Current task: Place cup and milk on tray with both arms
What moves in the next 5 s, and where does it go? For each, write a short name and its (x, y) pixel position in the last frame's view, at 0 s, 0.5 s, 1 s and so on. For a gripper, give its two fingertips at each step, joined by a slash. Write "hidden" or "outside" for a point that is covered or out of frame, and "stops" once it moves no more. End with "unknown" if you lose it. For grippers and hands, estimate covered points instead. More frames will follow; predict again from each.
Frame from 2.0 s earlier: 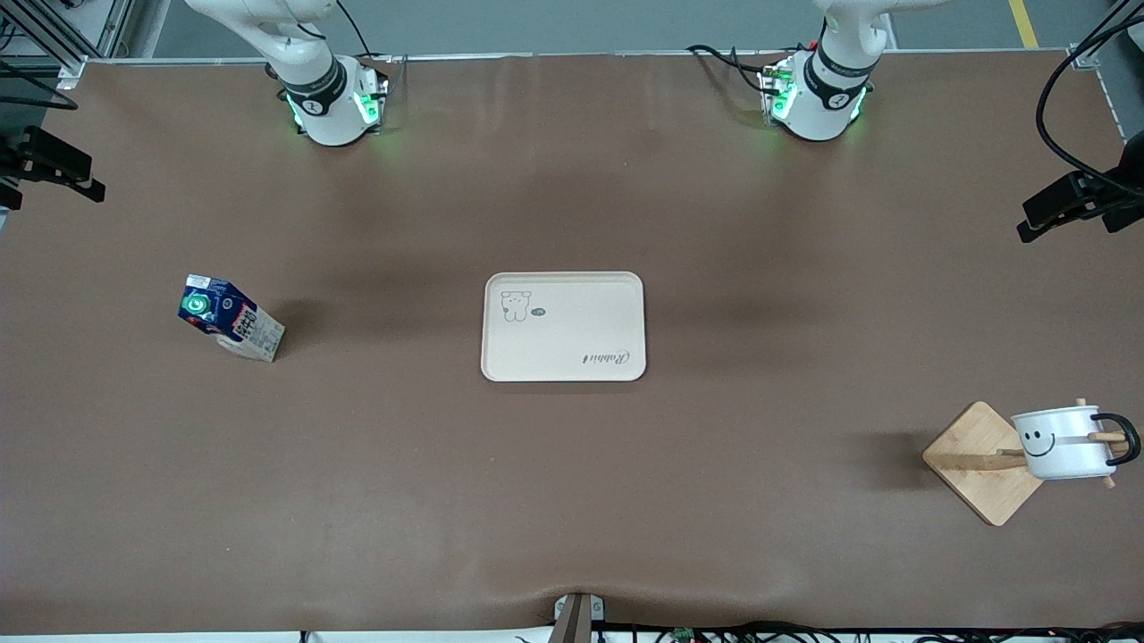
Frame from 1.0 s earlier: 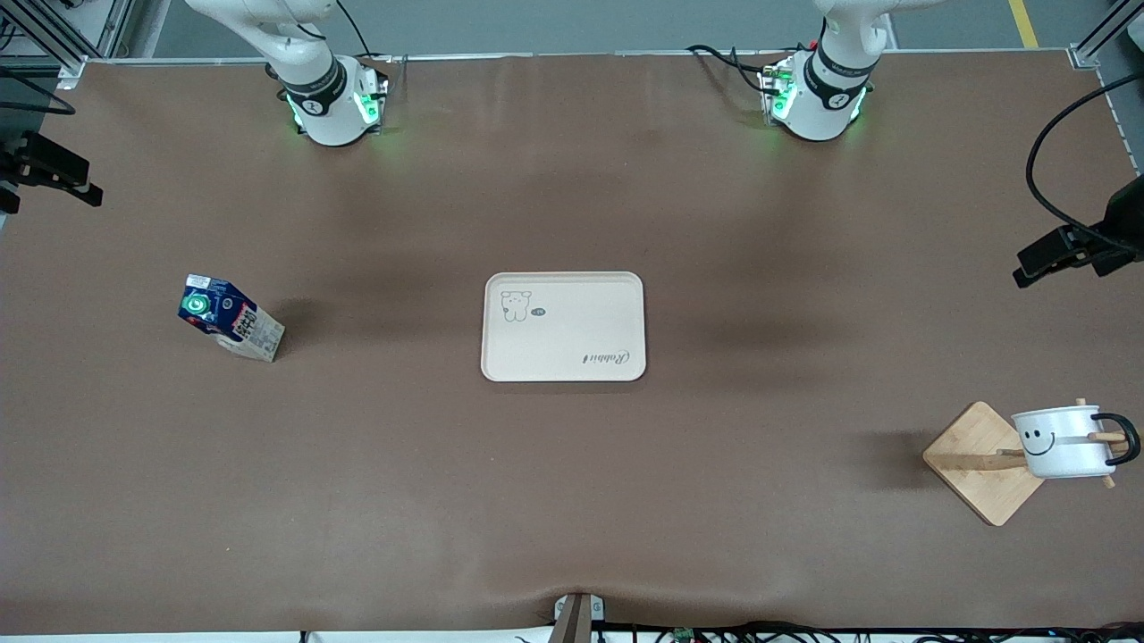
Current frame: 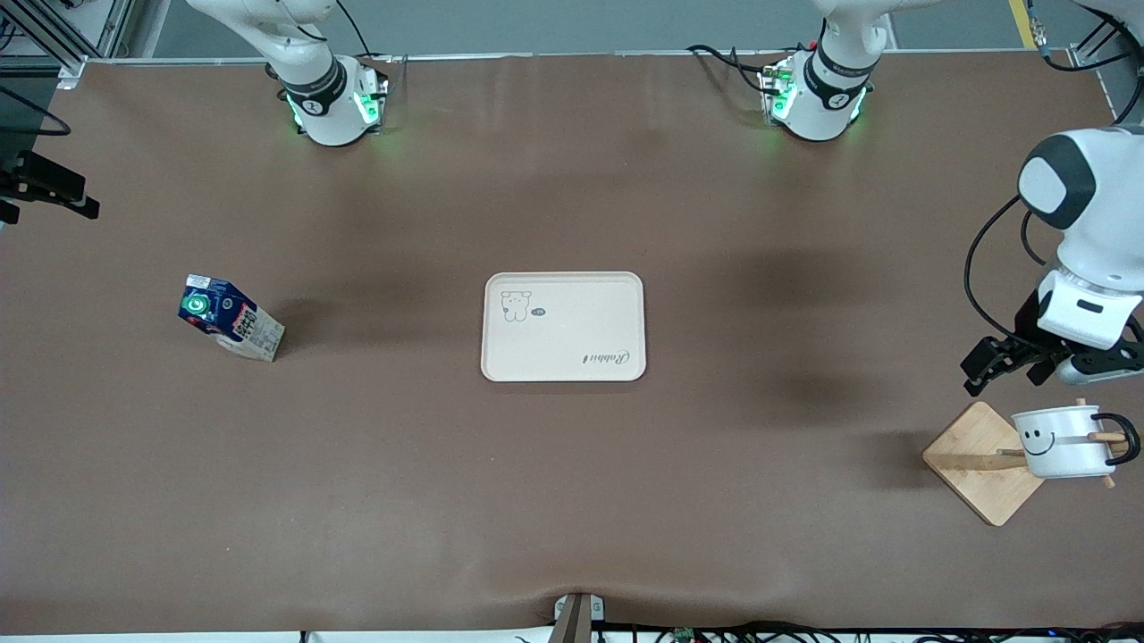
white smiley cup: (1067, 441) (1067, 441) (1069, 446) (1072, 455) (1071, 452) (1073, 457) (1036, 446) (987, 429) (937, 412) (843, 378) (731, 337)
robot's left gripper: (973, 392)/(1030, 382) (988, 409)/(1048, 400) (1015, 425)/(1070, 416) (1018, 437)/(1051, 432) (1007, 439)/(1041, 436) (1017, 440)/(1027, 439) (1007, 442)/(1013, 441) (973, 428)/(980, 428) (911, 383)/(917, 383) (785, 353)/(790, 353) (636, 311)/(641, 311)
robot's right gripper: (20, 216)/(95, 212) (22, 221)/(96, 217) (31, 233)/(103, 229) (36, 238)/(107, 234) (55, 254)/(122, 251) (64, 268)/(128, 268) (108, 277)/(165, 287) (140, 287)/(193, 295) (163, 290)/(215, 299) (167, 296)/(218, 305) (190, 295)/(230, 302)

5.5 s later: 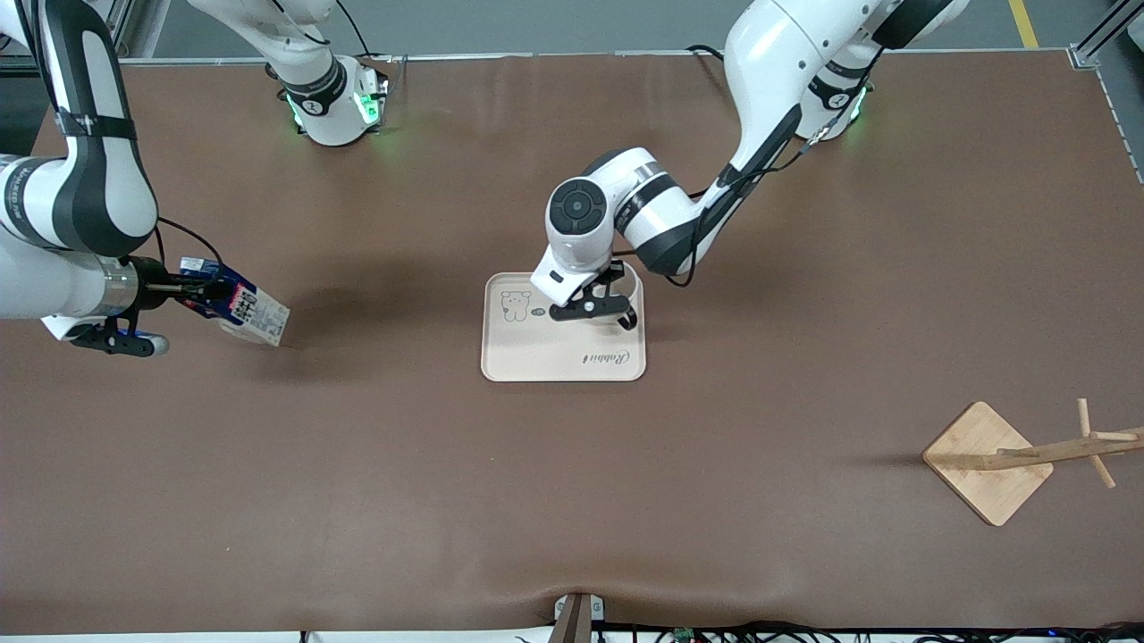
blue and white milk carton: (238, 304) (294, 291) (351, 279) (429, 280) (519, 299) stops
robot's left gripper: (584, 283)/(588, 282) (589, 287)/(597, 285) (608, 303)/(655, 293) (779, 340)/(844, 319) (895, 323)/(966, 300) (944, 266)/(1024, 250) (979, 222)/(1060, 211) (982, 207)/(1062, 197) stops
robot's right gripper: (191, 282)/(226, 288) (209, 277)/(246, 277) (254, 266)/(294, 268) (401, 251)/(441, 259) (500, 285)/(536, 291) (505, 284)/(541, 289) (497, 280)/(533, 284) (499, 287)/(535, 285) (486, 292)/(537, 288) stops

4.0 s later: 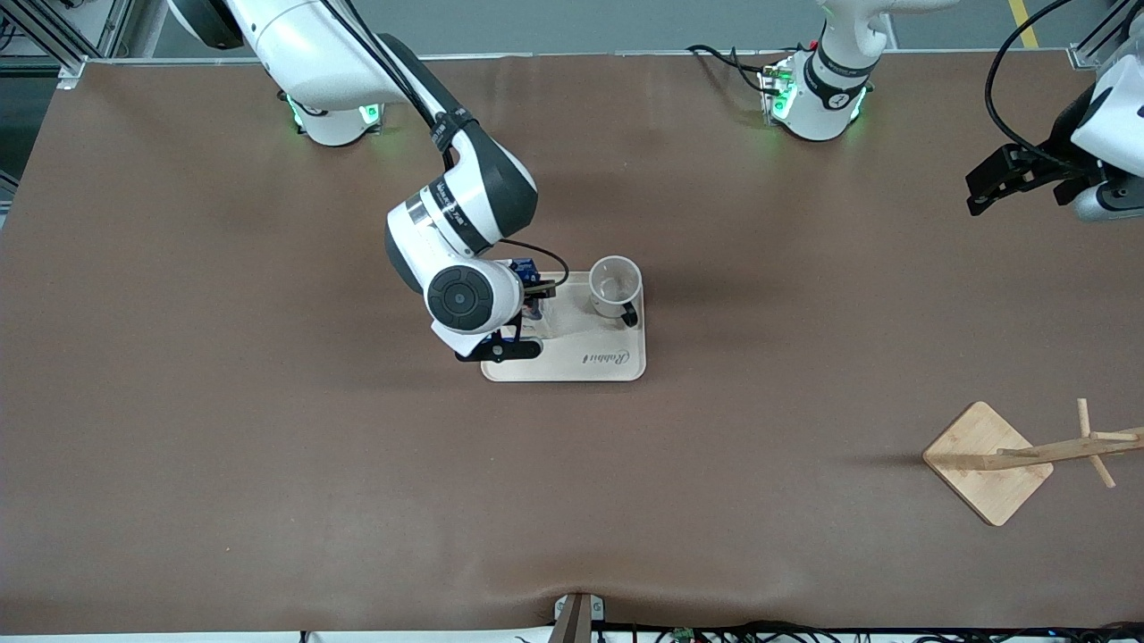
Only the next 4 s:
robot's right gripper: (486, 292)/(537, 288) (488, 294)/(541, 290) (490, 295)/(543, 291) (489, 293)/(543, 287) (361, 291)/(423, 295) (179, 268)/(256, 279) (57, 224)/(135, 238) (50, 221)/(119, 228) (64, 218)/(133, 222)

